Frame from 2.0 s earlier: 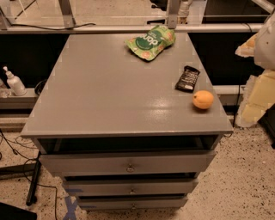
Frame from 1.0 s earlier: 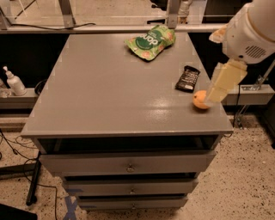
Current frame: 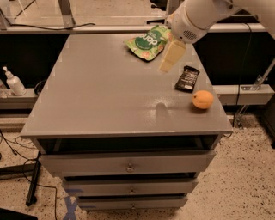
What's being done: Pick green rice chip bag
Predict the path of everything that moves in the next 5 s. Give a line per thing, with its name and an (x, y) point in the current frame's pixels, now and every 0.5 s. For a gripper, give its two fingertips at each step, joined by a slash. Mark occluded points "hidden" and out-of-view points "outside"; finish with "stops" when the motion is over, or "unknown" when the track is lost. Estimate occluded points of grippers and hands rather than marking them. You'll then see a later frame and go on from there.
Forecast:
robot gripper: (166, 20)/(163, 72) (163, 19)/(161, 71) (153, 15)/(156, 70) (144, 14)/(149, 64) (141, 14)/(149, 60) (147, 3)/(156, 47) (150, 0)/(159, 37) (151, 0)/(161, 40) (150, 0)/(162, 43) (143, 4)/(164, 47) (142, 9)/(166, 51)

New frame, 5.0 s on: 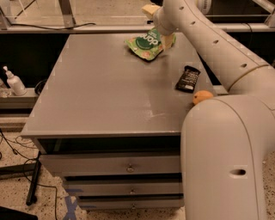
green rice chip bag: (151, 43) (151, 43) (151, 43) (148, 40) (144, 34) (147, 34) (148, 34) (147, 36) (144, 40) (135, 44) (122, 48)
robot gripper: (142, 9)/(166, 51) (138, 11)/(163, 51) (136, 17)/(162, 53) (140, 23)/(158, 48) (145, 28)/(151, 40) (148, 27)/(153, 35) (149, 26)/(153, 33) (148, 27)/(152, 33) (148, 31)/(151, 36) (141, 34)/(144, 40) (130, 36)/(132, 43)

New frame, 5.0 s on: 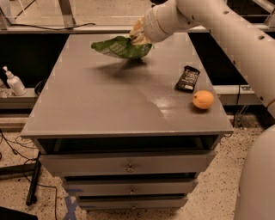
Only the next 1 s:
green rice chip bag: (122, 48) (108, 44) (104, 34)
robot gripper: (130, 36)/(132, 43) (118, 32)/(121, 39) (117, 22)/(119, 30)

